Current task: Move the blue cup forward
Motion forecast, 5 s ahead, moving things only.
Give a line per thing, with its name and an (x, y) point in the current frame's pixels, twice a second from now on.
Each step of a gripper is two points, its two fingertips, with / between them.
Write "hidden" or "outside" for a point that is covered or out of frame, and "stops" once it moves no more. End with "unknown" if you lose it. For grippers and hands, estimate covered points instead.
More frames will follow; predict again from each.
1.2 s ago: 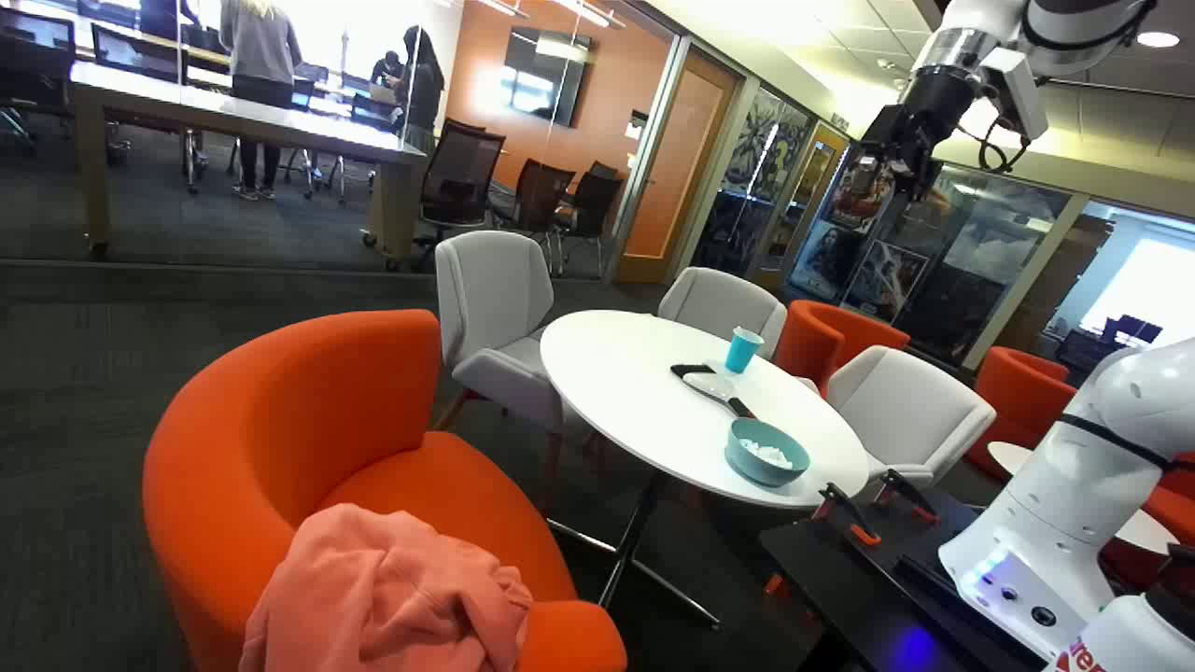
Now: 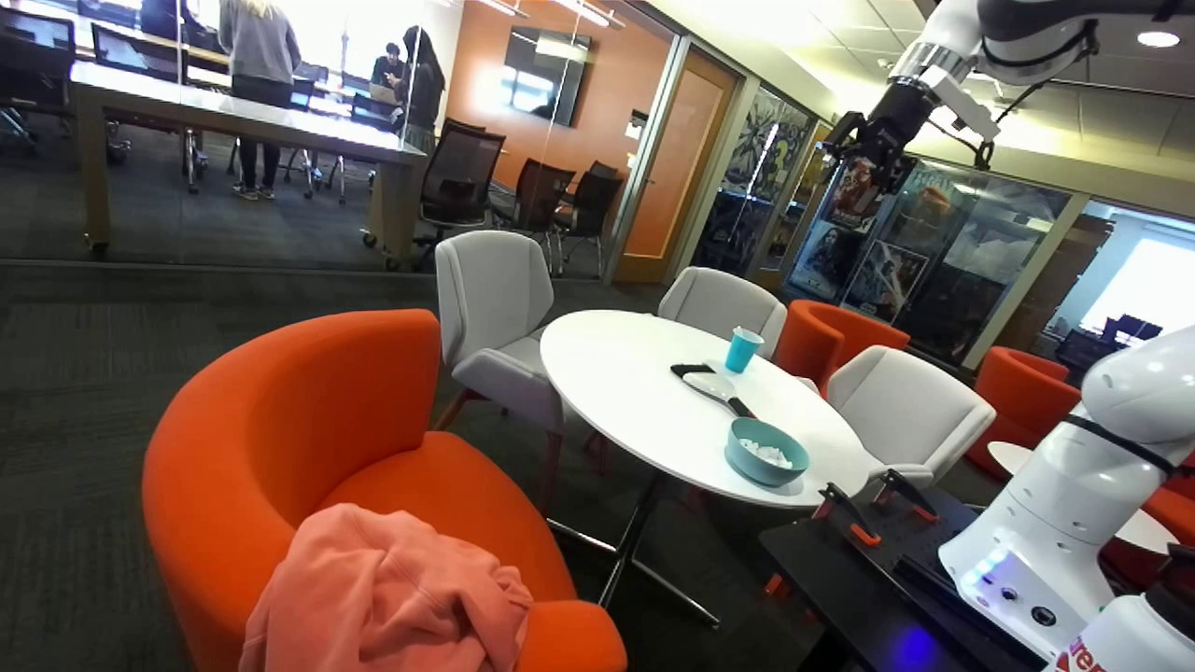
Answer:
gripper: (855, 210)/(820, 183) (816, 230)/(777, 211) (805, 247)/(770, 232) (817, 260)/(782, 246) (815, 260)/(780, 246) (809, 282)/(776, 271) (792, 312)/(763, 299) (788, 317)/(761, 306) (784, 325)/(757, 312) (776, 342)/(750, 328) (778, 350)/(751, 336)

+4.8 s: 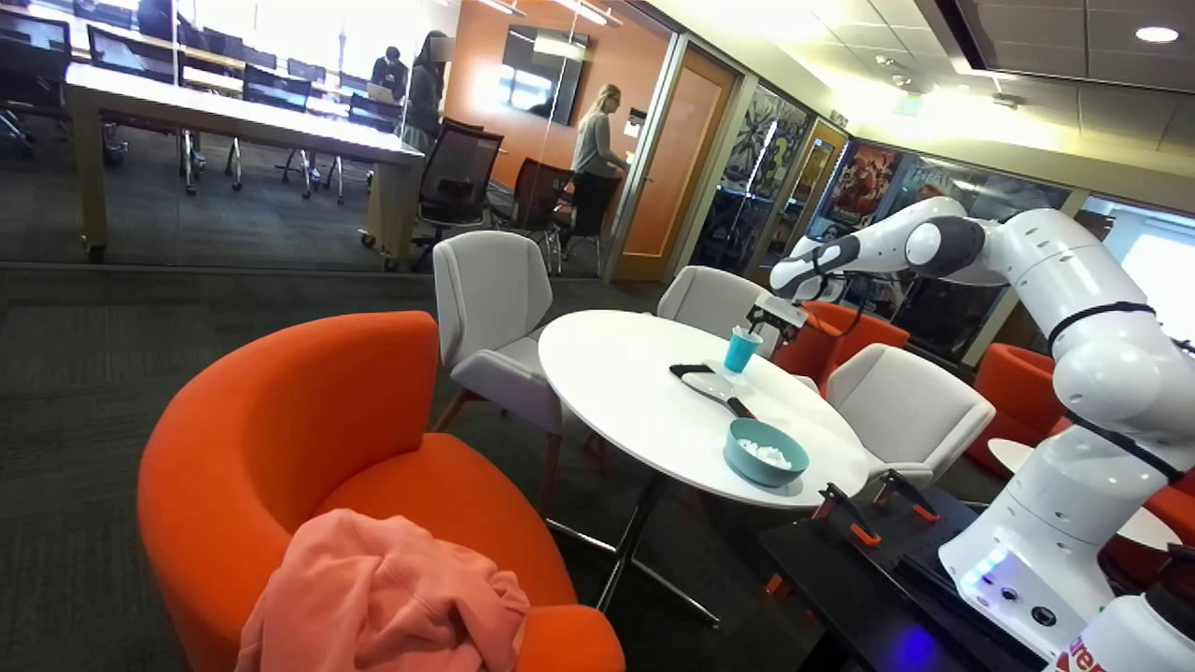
blue cup: (743, 349) (743, 349) (744, 349) (749, 350) (757, 351) (773, 352) (784, 364) (802, 372) (819, 396) (821, 406) (818, 413)
gripper: (777, 347)/(751, 333) (778, 356)/(751, 342) (771, 357)/(753, 347) (764, 353)/(761, 351) (772, 345)/(771, 345) (789, 347)/(788, 346) (799, 356)/(797, 356) (823, 371)/(821, 370) (845, 399)/(844, 398) (841, 408)/(839, 407) (841, 415)/(840, 414)

